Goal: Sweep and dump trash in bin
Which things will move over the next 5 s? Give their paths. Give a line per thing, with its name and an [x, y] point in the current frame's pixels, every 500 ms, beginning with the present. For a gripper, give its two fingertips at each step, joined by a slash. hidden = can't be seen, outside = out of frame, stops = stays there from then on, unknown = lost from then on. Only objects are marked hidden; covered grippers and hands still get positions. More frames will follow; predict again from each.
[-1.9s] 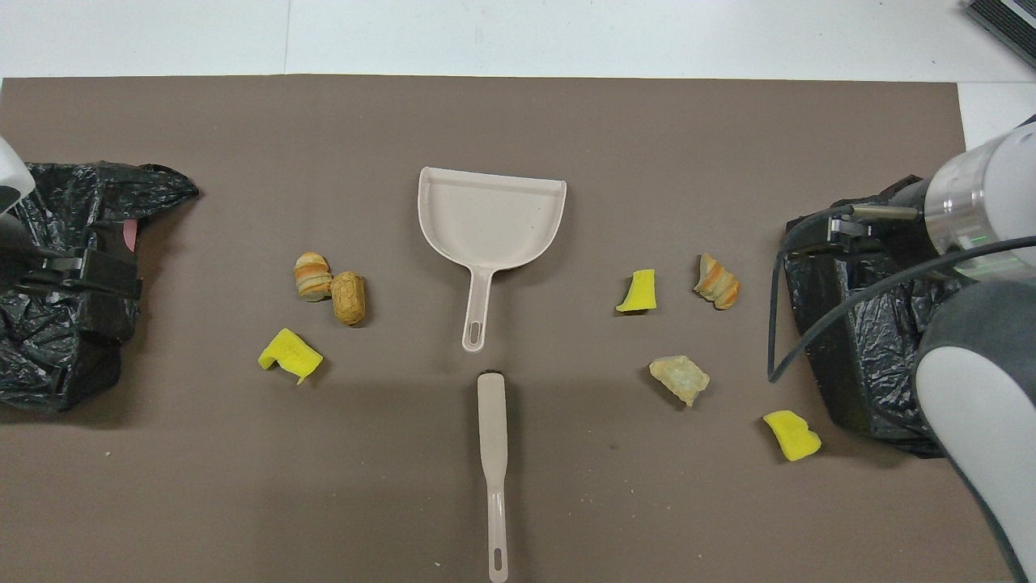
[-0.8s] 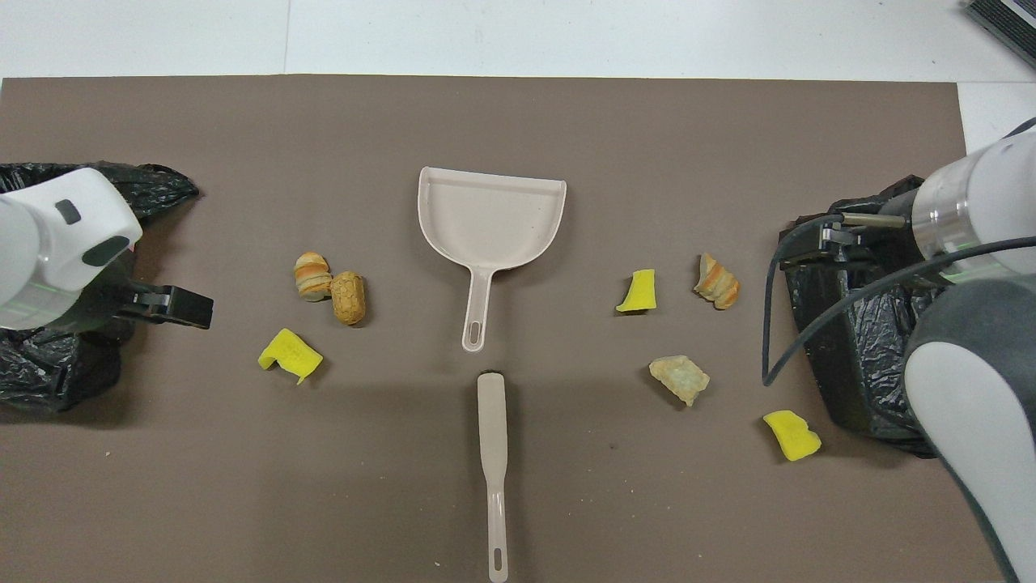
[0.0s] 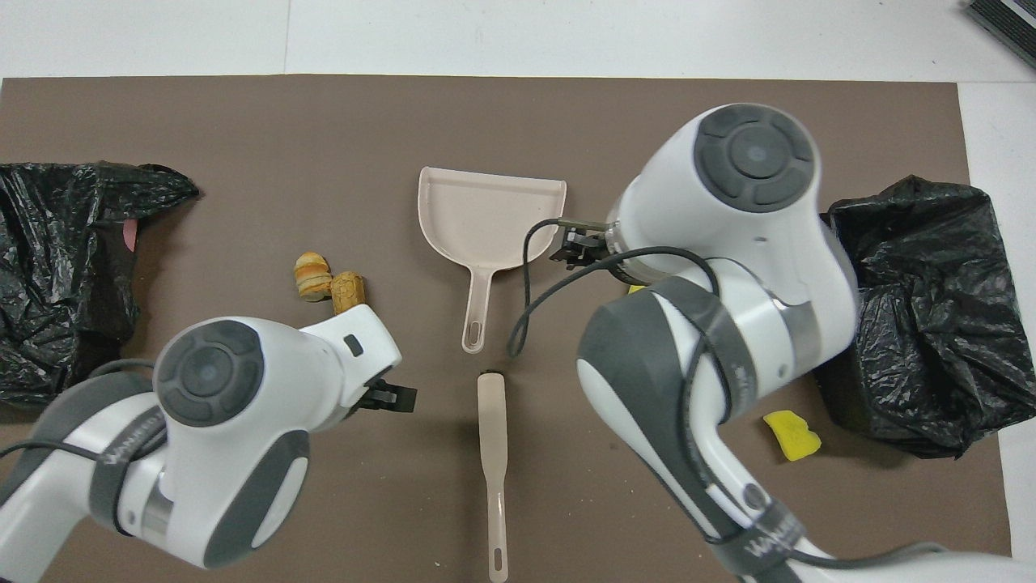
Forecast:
beige dustpan: [490, 230] [490, 230] [490, 230] [490, 230] [475, 218] [465, 197] [497, 213] [511, 240] [505, 269] [504, 288] [505, 296]
beige hand brush: [494, 471] [494, 471] [494, 471] [494, 471] [471, 461] [429, 427] [337, 374] [257, 340] [273, 332] [351, 327] [419, 328]
striped croissant piece: [312, 275] [312, 275] [312, 275] [312, 275] [312, 275] [312, 275] [312, 275] [312, 275] [339, 275] [387, 274] [435, 277]
brown nugget: [348, 298] [348, 298] [348, 298] [348, 298] [348, 298] [348, 298] [348, 298] [348, 298] [369, 301] [408, 307] [475, 304]
robot's left gripper: [392, 391]/[325, 379] [487, 463]/[425, 451] [526, 517]/[464, 507] [513, 516]/[474, 515] [496, 507]/[479, 508] [441, 465]/[424, 467] [347, 408]/[328, 411] [256, 378]/[237, 381] [261, 368]/[244, 369] [351, 351]/[335, 354] [445, 364]/[429, 368]
robot's right gripper: [649, 276]/[577, 262] [538, 266]/[475, 256] [508, 280]/[448, 273] [492, 295]/[454, 292] [491, 296]/[471, 297] [518, 263]/[499, 272] [599, 236]/[586, 253] [598, 243]/[593, 264] [574, 267]/[574, 287] [574, 274]/[575, 294] [577, 281]/[577, 301]

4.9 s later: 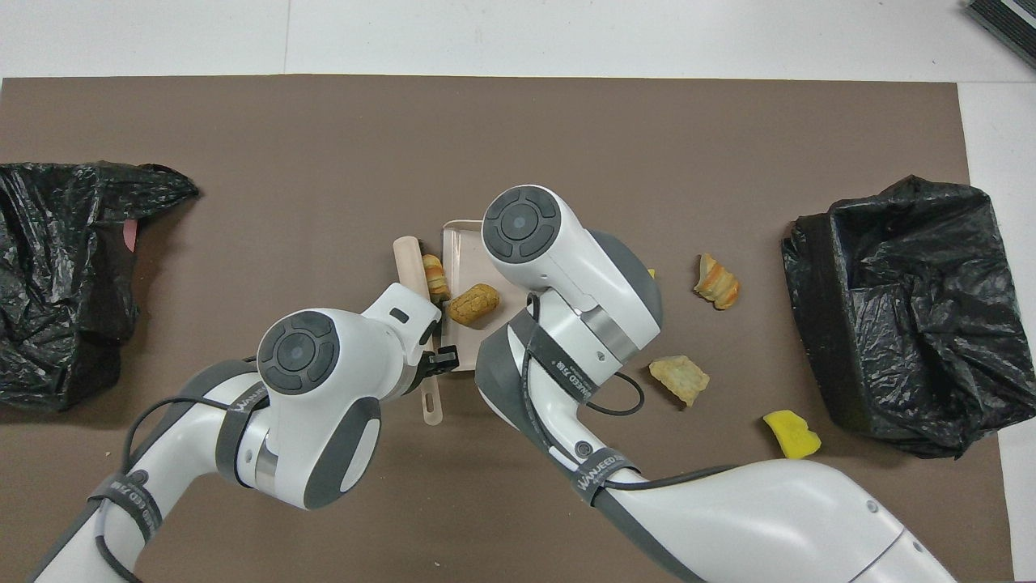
beige dustpan: [505, 296] [505, 296] [505, 295] [502, 297] [497, 302] [497, 303] [497, 303] [500, 301] [504, 295] [541, 254] [619, 234]
beige hand brush: [419, 327] [413, 332] [379, 346] [315, 387] [283, 414] [331, 386] [412, 362] [427, 357] [406, 349] [402, 368] [435, 422]
striped croissant piece: [432, 277] [459, 276] [475, 273] [473, 272] [468, 276] [469, 278] [475, 277] [486, 277] [498, 271] [540, 234] [618, 213]
brown nugget: [473, 303] [493, 317] [504, 324] [500, 325] [497, 331] [497, 334] [497, 334] [503, 333] [510, 327] [545, 297] [620, 288]
large yellow sponge scrap: hidden hidden [290, 355] hidden [279, 348] [342, 320] [428, 301] [470, 303] [494, 300] [529, 265] [605, 247]
robot's left gripper: [438, 364]/[422, 367] [458, 355]/[442, 358] [410, 375]/[394, 382] [344, 424]/[327, 435] [311, 444]/[295, 455] [348, 413]/[332, 420] [427, 389]/[412, 393] [476, 409]/[459, 411] [422, 386]/[405, 389] [411, 400]/[394, 403] [450, 461]/[432, 464]
robot's right gripper: [577, 281]/[577, 301] [577, 281]/[577, 302] [578, 283]/[577, 303] [579, 284]/[578, 304] [571, 289]/[571, 310] [572, 291]/[571, 311] [572, 291]/[572, 311] [572, 292]/[572, 312] [579, 288]/[578, 308] [625, 262]/[621, 283] [713, 249]/[707, 273]

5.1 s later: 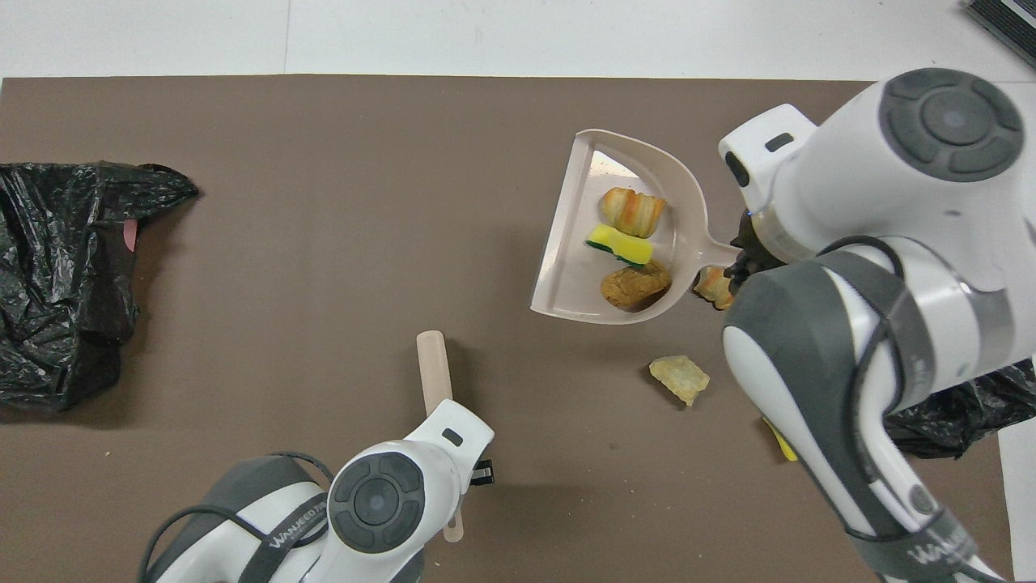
beige dustpan: [635, 232] [794, 259] [914, 285] [966, 321] [999, 334] [1004, 330] [953, 317] [870, 279] [778, 236] [648, 189] [528, 164]
striped croissant piece: [633, 211] [785, 236] [903, 262] [949, 294] [935, 313] [879, 308] hidden hidden hidden [879, 308] [879, 308]
brown nugget: [635, 287] [806, 312] [924, 337] [967, 365] [938, 385] [885, 385] hidden hidden hidden [885, 385] [885, 385]
large yellow sponge scrap: [620, 245] [785, 275] [903, 299] [938, 331] [923, 349] [887, 345] hidden [894, 342] hidden [894, 342] [894, 342]
robot's left gripper: [456, 471]/[439, 474] [468, 473]/[434, 480] [413, 385]/[352, 401] [294, 319]/[227, 329] [209, 283]/[136, 287] [160, 269]/[76, 271] [156, 271]/[72, 269] stops
robot's right gripper: [737, 247]/[731, 272] [906, 253]/[907, 278] outside outside outside outside outside [1007, 271]/[1003, 300] [876, 308]/[854, 324] [691, 275]/[665, 281] [530, 241]/[507, 240]

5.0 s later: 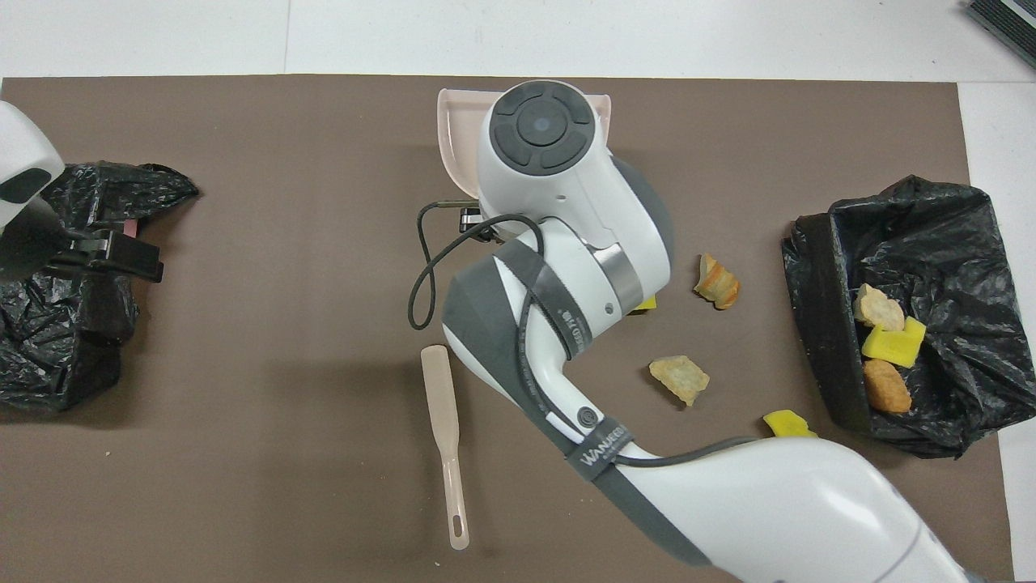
beige dustpan: [524, 164] [467, 175] [449, 199] [446, 213] [445, 215] [445, 215] [445, 215] [445, 215] [445, 215] [445, 215] [443, 201]
beige hand brush: [445, 442] [445, 442] [445, 442] [445, 442] [445, 442] [445, 442] [445, 442] [445, 442] [448, 442] [463, 437] [527, 429]
robot's left gripper: [153, 271]/[68, 269] [153, 271]/[68, 269] [153, 271]/[68, 269] [153, 271]/[68, 269] [153, 271]/[68, 269] [170, 251]/[85, 249] [300, 209]/[221, 209] [416, 235]/[349, 231] [461, 273]/[401, 268] [462, 287]/[418, 284] [442, 275]/[422, 273]
robot's right gripper: [527, 241]/[504, 240] [463, 251]/[441, 250] [456, 273]/[435, 272] [467, 274]/[426, 274] [486, 269]/[422, 265] [493, 355]/[425, 356] [484, 464]/[419, 470] [498, 501]/[435, 507] [482, 506]/[446, 511] [475, 503]/[457, 504] [528, 504]/[509, 499]

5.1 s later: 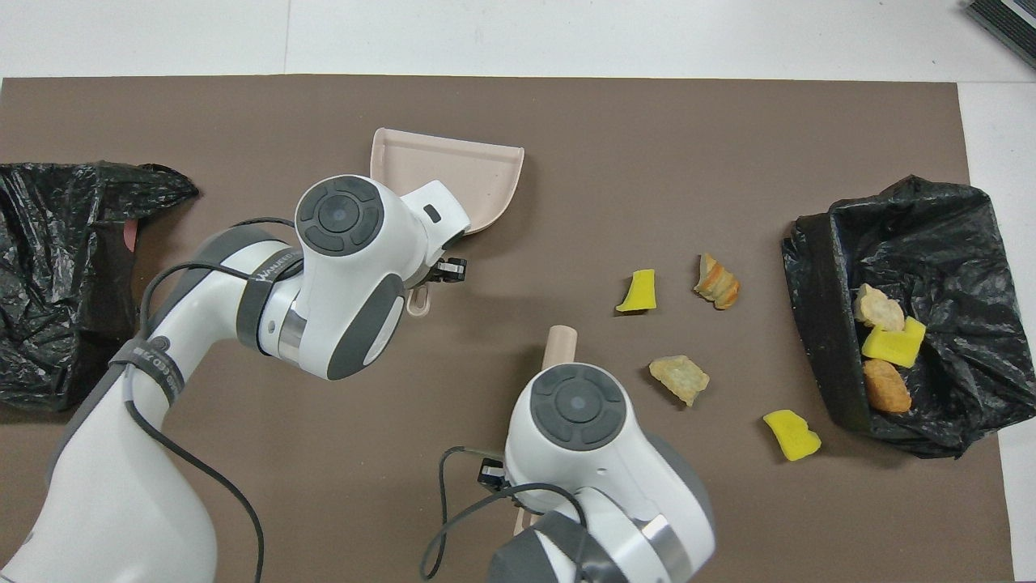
beige dustpan: [442, 198] [406, 204] [365, 247] [414, 296] [452, 335] [464, 350] stops
beige hand brush: [541, 428] [684, 429] [751, 452] [805, 479] [816, 481] [765, 452] [664, 407] [557, 382] [516, 373] [533, 353] [590, 323]
small yellow sponge wedge: [639, 291] [639, 291] [639, 291] [639, 291] [639, 291] [639, 291] [627, 281] [609, 266] stops
pale bread chunk: [680, 379] [680, 379] [680, 379] [680, 379] [680, 379] [680, 379] [610, 359] [511, 353] [464, 368] stops
rounded yellow sponge scrap: [792, 434] hidden [792, 434] [792, 434] [790, 434] [752, 410] [663, 366] [556, 341] [501, 333] [522, 320] [546, 311]
robot's left gripper: [433, 271]/[413, 268] [352, 278]/[334, 266] [270, 297]/[260, 278] [320, 322]/[317, 301] [362, 359]/[360, 338] [370, 371]/[368, 350] [371, 372]/[368, 352] stops
robot's right gripper: [546, 504]/[527, 499] [677, 502]/[657, 494] [752, 534]/[731, 526] [808, 565]/[786, 558] [829, 567]/[807, 561] [780, 531]/[760, 526] [674, 465]/[657, 464] [552, 455]/[535, 455] [524, 442]/[506, 444] [576, 426]/[558, 431] [599, 389]/[581, 392]

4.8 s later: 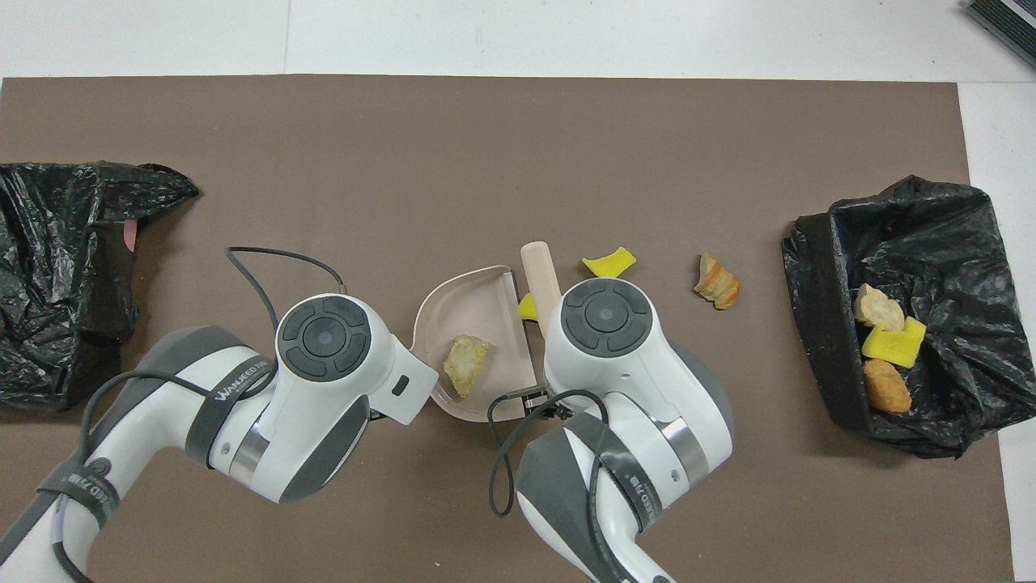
beige dustpan: [463, 347] [465, 343] [466, 341] [466, 338] [466, 336] [466, 335] [468, 331] [456, 314] [383, 272] [283, 245] [155, 264]
beige hand brush: [557, 338] [640, 300] [733, 276] [746, 286] [651, 319] [535, 356] [529, 369] [543, 383] [528, 410] [532, 434] [541, 446]
small yellow sponge wedge: [609, 266] [609, 266] [609, 266] [609, 266] [571, 268] [507, 272] [466, 298] [437, 292] [366, 248] [272, 215] [151, 227]
striped pastry piece: [715, 282] hidden [715, 282] [703, 281] [621, 300] [503, 334] [490, 335] [476, 318] [406, 279] [312, 253] [190, 274]
pale bread chunk: [465, 364] [465, 360] [465, 357] [465, 355] [459, 350] [450, 349] [453, 363] [435, 346] [357, 306] [254, 280] [123, 298]
rounded yellow sponge scrap: [544, 311] [550, 312] [552, 313] [552, 313] [520, 316] [468, 328] [464, 345] [448, 329] [370, 289] [266, 262] [130, 279]
robot's left gripper: [376, 378]/[371, 358] [376, 378]/[371, 358] [377, 378]/[371, 358] [378, 378]/[371, 358] [381, 380]/[374, 360] [383, 381]/[376, 362] [389, 378]/[382, 359] [377, 367]/[370, 349] [286, 306]/[281, 287] [176, 270]/[173, 248] [25, 273]/[26, 250]
robot's right gripper: [584, 407]/[566, 411] [649, 373]/[630, 374] [753, 335]/[734, 334] [772, 351]/[754, 351] [659, 373]/[642, 375] [553, 422]/[536, 425] [551, 441]/[533, 444] [565, 463]/[545, 465] [550, 484]/[531, 484] [550, 514]/[532, 514] [562, 517]/[544, 518]

